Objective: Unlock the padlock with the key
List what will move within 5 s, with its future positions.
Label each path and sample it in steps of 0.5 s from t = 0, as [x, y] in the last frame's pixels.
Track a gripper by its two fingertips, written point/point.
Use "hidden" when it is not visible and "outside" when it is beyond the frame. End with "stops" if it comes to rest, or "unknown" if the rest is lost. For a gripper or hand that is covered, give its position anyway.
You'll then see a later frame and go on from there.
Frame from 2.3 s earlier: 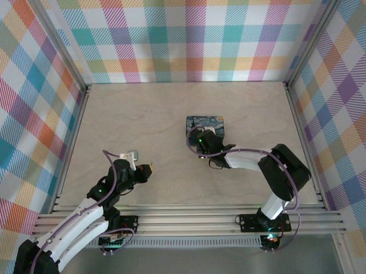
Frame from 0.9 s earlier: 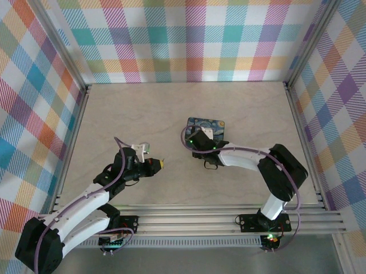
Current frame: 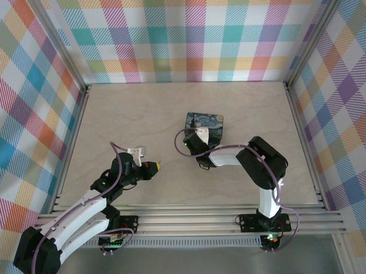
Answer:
blue Starry Night tin box: [204, 128] [205, 123] [208, 123] [209, 124] [213, 131] [212, 151] [213, 150] [214, 145] [217, 143] stops
small blue padlock: hidden hidden [202, 134] [202, 135] [206, 143] [203, 164] hidden [212, 162] hidden hidden hidden
small metal key: [160, 163] [160, 163] [160, 163] [168, 153] [178, 149] [181, 150] [181, 151] [181, 148] [183, 137] [181, 144] [182, 146]
robot's left gripper: [158, 165]/[158, 165] [158, 166]/[158, 166] [158, 166]/[158, 166] [168, 153]/[168, 153] [176, 151]/[176, 151] [180, 151]/[180, 151] [180, 153]/[180, 153] [179, 151]/[179, 151] [182, 138]/[182, 138] [179, 147]/[179, 147] [181, 149]/[181, 149]
robot's right gripper: [196, 144]/[205, 144] [201, 140]/[202, 140] [206, 136]/[207, 136] [194, 113]/[202, 113] [206, 128]/[214, 128] [203, 147]/[215, 148] [204, 170]/[213, 170] [223, 156]/[232, 159] [215, 165]/[226, 165] [206, 164]/[218, 164] [207, 159]/[217, 160]

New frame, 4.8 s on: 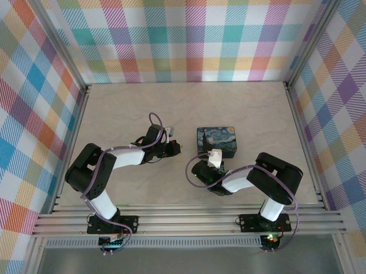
small metal key: [182, 146] [182, 146] [180, 146] [181, 145] [183, 145] [184, 144] [183, 143] [184, 145] [187, 153] [190, 160] [197, 163]
robot's left gripper: [180, 149]/[180, 149] [180, 149]/[180, 149] [178, 148]/[178, 148] [179, 147]/[179, 147] [182, 148]/[182, 148] [182, 147]/[182, 147] [181, 145]/[181, 145] [181, 145]/[181, 145] [178, 145]/[178, 145] [185, 158]/[185, 158] [195, 165]/[195, 165]
robot's right gripper: [207, 160]/[217, 161] [208, 159]/[218, 160] [210, 159]/[222, 159] [216, 155]/[221, 155] [219, 156]/[223, 156] [219, 159]/[222, 158] [213, 153]/[216, 153] [213, 154]/[217, 154] [212, 151]/[216, 152] [213, 152]/[217, 154] [211, 154]/[214, 156]

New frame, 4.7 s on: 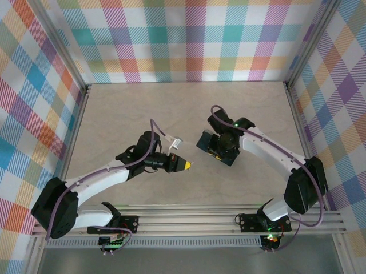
small metal key: [192, 163] [201, 162] [204, 160] [204, 160] [205, 160] [207, 160] stops
robot's left gripper: [189, 165]/[189, 165] [199, 167]/[199, 167] [202, 162]/[202, 162] [202, 163]/[202, 163] [206, 160]/[206, 160] [206, 160]/[206, 160] [207, 162]/[207, 162] [207, 165]/[207, 165] [207, 163]/[207, 163] stops

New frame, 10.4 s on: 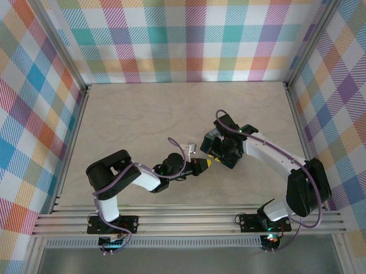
blue Starry Night tin box: [222, 149] [222, 149] [222, 149] [221, 150] [220, 151] [218, 154] [216, 155] [216, 156] [218, 155] [220, 153] [221, 152]
small blue padlock: [213, 159] [213, 159] [213, 159] [213, 159] [211, 160] [208, 161] [206, 162] [206, 162] [208, 161] [210, 159] [211, 159]
small metal key: [212, 160] [211, 160] [211, 160] [210, 161] [207, 162] [205, 164] [203, 164] [202, 164] [204, 163] [206, 162] [207, 165]
robot's left gripper: [210, 161]/[210, 161] [210, 161]/[210, 161] [209, 160]/[209, 160] [209, 159]/[209, 159] [207, 159]/[207, 159] [203, 164]/[203, 164] [201, 164]/[201, 164] [201, 165]/[201, 165] [206, 159]/[206, 159] [206, 162]/[206, 162] [204, 159]/[205, 160]
robot's right gripper: [211, 156]/[214, 158] [211, 156]/[214, 158] [209, 155]/[213, 157] [211, 155]/[214, 157] [209, 154]/[212, 157] [206, 158]/[210, 160] [205, 159]/[208, 161] [205, 159]/[208, 161] [209, 156]/[212, 158] stops

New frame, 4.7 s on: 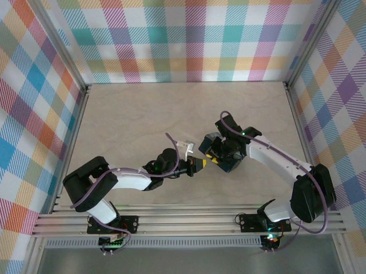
blue Starry Night tin box: [221, 152] [221, 152] [222, 152] [226, 150] [228, 147] stops
small blue padlock: [211, 159] [212, 160] [212, 160] hidden hidden hidden hidden [221, 159] hidden hidden [219, 160]
small metal key: [207, 161] [207, 168] [206, 174] [206, 174] [206, 174] [206, 172] [206, 170] [205, 166] [203, 157] [198, 154] [194, 150]
robot's left gripper: [205, 160]/[205, 160] [203, 152]/[204, 152] [196, 151]/[198, 151] [191, 165]/[194, 166] [199, 168]/[202, 168] [205, 172]/[208, 173] [205, 173]/[206, 173] [202, 167]/[202, 167] [200, 158]/[200, 158] [193, 156]/[193, 156] [190, 152]/[190, 152]
robot's right gripper: [209, 156]/[212, 159] [209, 157]/[212, 159] [211, 157]/[214, 160] [217, 164]/[220, 166] [213, 160]/[224, 166] [223, 169]/[233, 177] [225, 170]/[233, 178] [218, 166]/[223, 173] [208, 155]/[211, 160] [206, 148]/[208, 151] [197, 144]/[199, 144]

